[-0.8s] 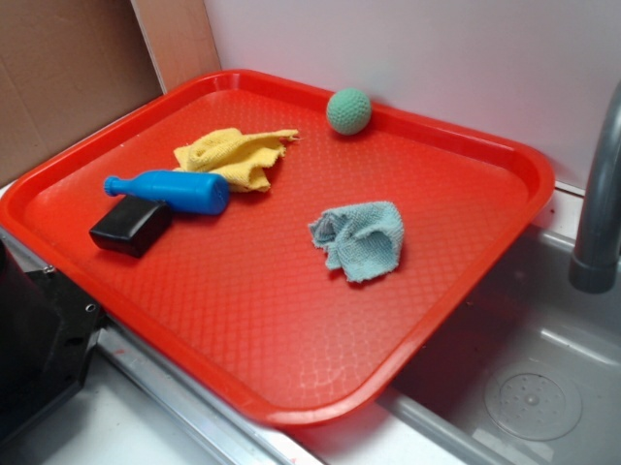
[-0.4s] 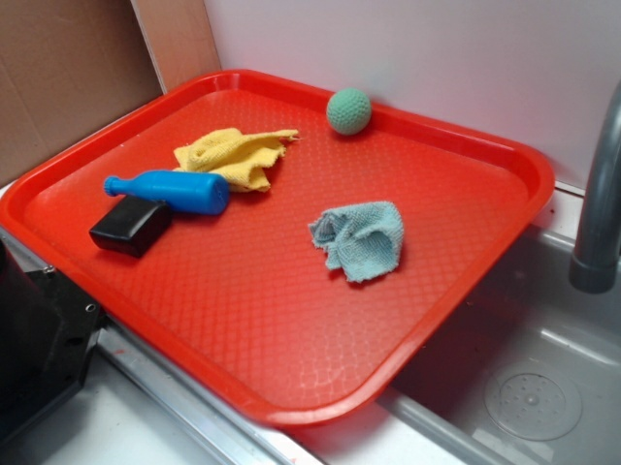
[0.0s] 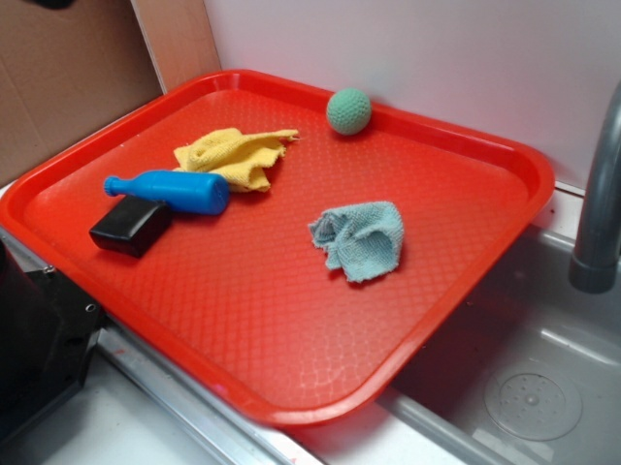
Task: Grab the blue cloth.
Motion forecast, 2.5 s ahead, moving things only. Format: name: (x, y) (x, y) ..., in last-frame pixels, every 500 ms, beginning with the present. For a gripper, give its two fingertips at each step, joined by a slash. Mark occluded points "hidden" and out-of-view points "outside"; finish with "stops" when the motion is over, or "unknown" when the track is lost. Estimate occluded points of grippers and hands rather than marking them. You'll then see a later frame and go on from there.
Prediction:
robot's right gripper: outside/(75, 5) (193, 30)/(227, 57) (305, 118)/(332, 162) (336, 187)/(363, 234) (351, 231)/(374, 280) (357, 248)/(372, 275)

